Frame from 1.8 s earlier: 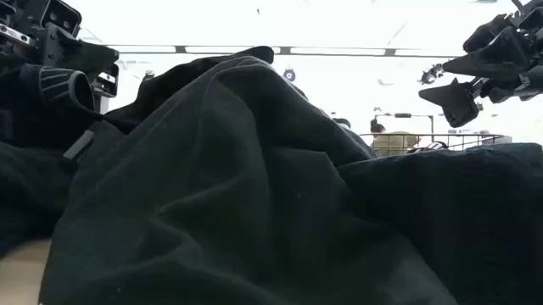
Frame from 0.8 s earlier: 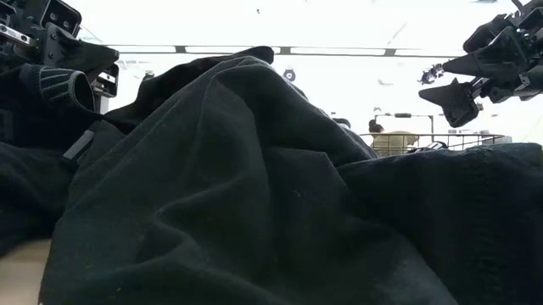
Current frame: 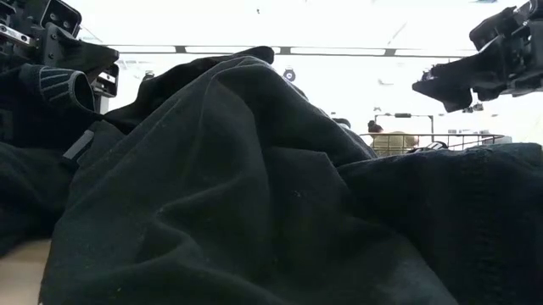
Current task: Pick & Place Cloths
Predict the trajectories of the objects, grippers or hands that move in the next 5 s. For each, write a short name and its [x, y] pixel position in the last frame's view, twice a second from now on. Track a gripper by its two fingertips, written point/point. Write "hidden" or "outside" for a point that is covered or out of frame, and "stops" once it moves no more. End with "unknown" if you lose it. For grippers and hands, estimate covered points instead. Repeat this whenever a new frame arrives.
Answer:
grey boxer briefs: [428, 159] [428, 159] [428, 159] [428, 159] [428, 159] [428, 159] [428, 159] hidden hidden hidden [414, 110]
robot's right gripper: [430, 74]/[413, 89] [427, 44]/[413, 78] [411, 47]/[407, 82] [394, 30]/[397, 66] [436, 105]/[463, 125] [468, 150]/[503, 151] [456, 160]/[490, 155] [445, 196]/[478, 188] [455, 200]/[457, 200] [425, 145]/[426, 145] [403, 68]/[403, 68]

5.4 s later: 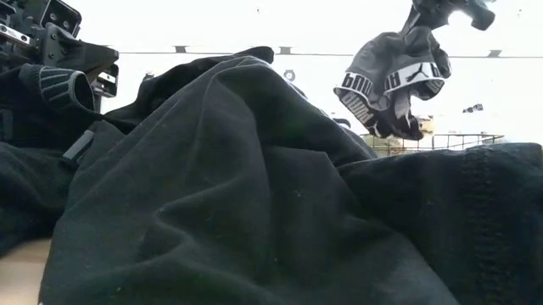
grey boxer briefs: [394, 82] [408, 79] [420, 102] [421, 129] [415, 145] [404, 155] stops
robot's right gripper: [401, 38]/[401, 38] [410, 36]/[411, 36] [420, 65]/[421, 65] [417, 101]/[418, 101] [401, 126]/[402, 126] [396, 129]/[408, 127] [389, 96]/[407, 98] [377, 61]/[389, 69] [373, 103]/[387, 112] [353, 152]/[376, 160] [350, 175]/[375, 184]

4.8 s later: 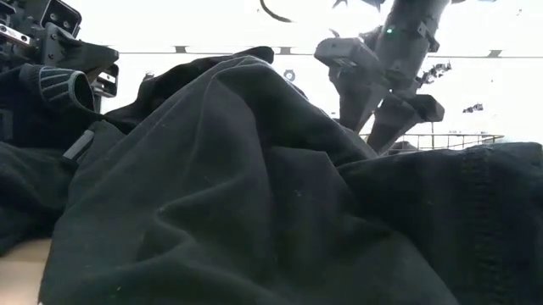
white cloth: hidden hidden hidden hidden [372, 148] [375, 73] [348, 38] [378, 31] [402, 41] [413, 84] [419, 121]
teal sock: hidden hidden hidden hidden hidden [369, 100] [338, 53] [366, 43] [394, 52] [402, 94] [412, 131]
large black garment: [233, 195] [238, 196] [242, 197] [245, 197] [247, 199] [250, 206] stops
robot's right gripper: [342, 152]/[366, 162] [354, 192]/[381, 201] [354, 193]/[374, 200] [364, 196]/[364, 196] [350, 121]/[350, 121] [354, 37]/[354, 37] outside outside outside [409, 48]/[409, 48] [416, 92]/[417, 92]

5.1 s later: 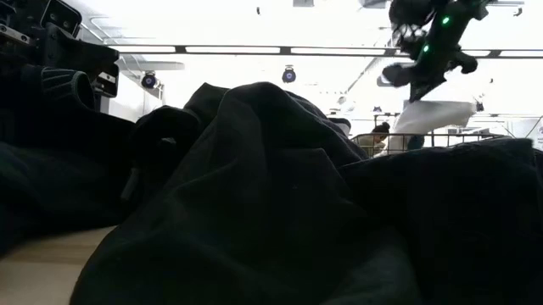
white cloth: [420, 127] [409, 159] [407, 158] [400, 105] [411, 83] [415, 108] [419, 133] [421, 153] [420, 152] [418, 151] [408, 151]
teal sock: [415, 137] hidden hidden [395, 104] [417, 86] hidden hidden hidden hidden hidden hidden
robot's right gripper: [413, 102]/[413, 102] [397, 151]/[397, 151] [392, 133]/[392, 133] [394, 60]/[394, 60] [407, 35]/[407, 35] [413, 92]/[413, 92] [383, 156]/[384, 156] [374, 167]/[374, 167] [358, 102]/[371, 120] [439, 96]/[460, 106] [416, 140]/[438, 148]

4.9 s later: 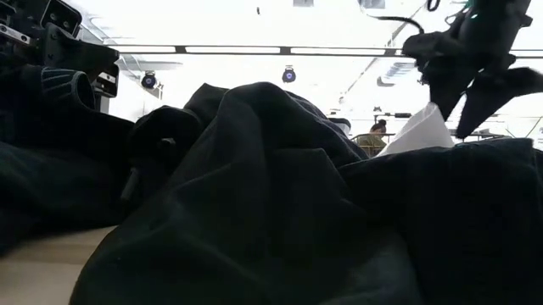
white cloth: [417, 150] [382, 156] [375, 156] [375, 156] [375, 156] [376, 156] [376, 161] [375, 167] stops
teal sock: hidden hidden [422, 156] [422, 156] [421, 155] [417, 149] [379, 106] [332, 52] [277, 28] [227, 14] [206, 26]
robot's left gripper: [113, 56]/[113, 56] [113, 56]/[113, 56] [113, 56]/[113, 56] [113, 56]/[113, 56] [113, 56]/[113, 56] [113, 56]/[113, 56] [113, 55]/[113, 55] [113, 47]/[113, 47] [120, 10]/[119, 10] [151, 34]/[148, 26] [177, 24]/outside
robot's right gripper: [432, 133]/[455, 139] [354, 134]/[373, 148] [389, 118]/[406, 130] [411, 140]/[407, 138] [426, 158]/[419, 152] [430, 155]/[430, 155] [415, 85]/[415, 85] [356, 21]/[356, 21] outside outside [234, 3]/[234, 3]

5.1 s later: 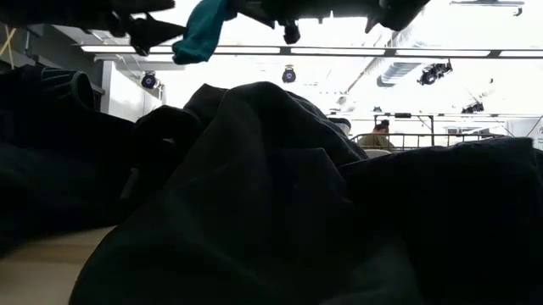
teal sock: [204, 30] [200, 28] [182, 32] [178, 49] [174, 66] [143, 102] hidden hidden hidden hidden hidden
robot's left gripper: [185, 29]/[174, 5] [202, 38]/[197, 17] [203, 28]/[194, 4] [198, 18]/[198, 16] [180, 47]/[180, 47] [141, 82]/[141, 82] [131, 137]/[131, 137] [131, 149]/[137, 150] [133, 137]/[146, 138] [157, 95]/[163, 88] [153, 76]/[156, 66]
robot's right gripper: outside outside outside [220, 10]/[220, 10] [245, 9]/[253, 28] [250, 19]/[260, 41] [252, 23]/[261, 44] [253, 28]/[263, 50] [262, 39]/[272, 59] [351, 97]/[370, 110] [394, 149]/[417, 153]

